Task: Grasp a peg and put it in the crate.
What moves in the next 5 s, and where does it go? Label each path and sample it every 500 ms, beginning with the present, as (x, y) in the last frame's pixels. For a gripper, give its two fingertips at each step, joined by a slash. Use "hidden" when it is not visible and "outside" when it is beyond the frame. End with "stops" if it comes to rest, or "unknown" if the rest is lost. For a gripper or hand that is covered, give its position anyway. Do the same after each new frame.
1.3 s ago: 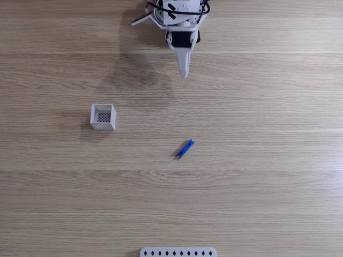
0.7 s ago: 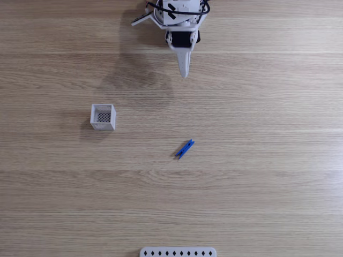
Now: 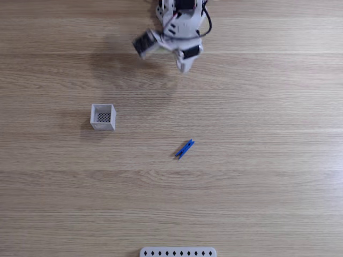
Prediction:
blue clothes peg: (185, 149) (185, 149) (185, 149) (184, 149) (182, 146) (180, 142) (173, 138) (147, 131) (121, 124) (100, 118) (100, 118)
gripper: (183, 72)/(183, 72) (178, 110)/(179, 110) (178, 136)/(189, 140) (183, 136)/(194, 140) (184, 143)/(195, 147) (184, 145)/(187, 146) (174, 132)/(176, 132) (111, 109)/(114, 110) (98, 108)/(101, 110) (99, 108)/(100, 108) (150, 106)/(150, 106)

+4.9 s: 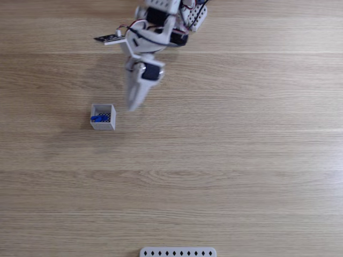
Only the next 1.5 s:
gripper: (134, 109)/(134, 109) (184, 86)/(184, 86) (185, 77)/(185, 77) (185, 77)/(185, 77)

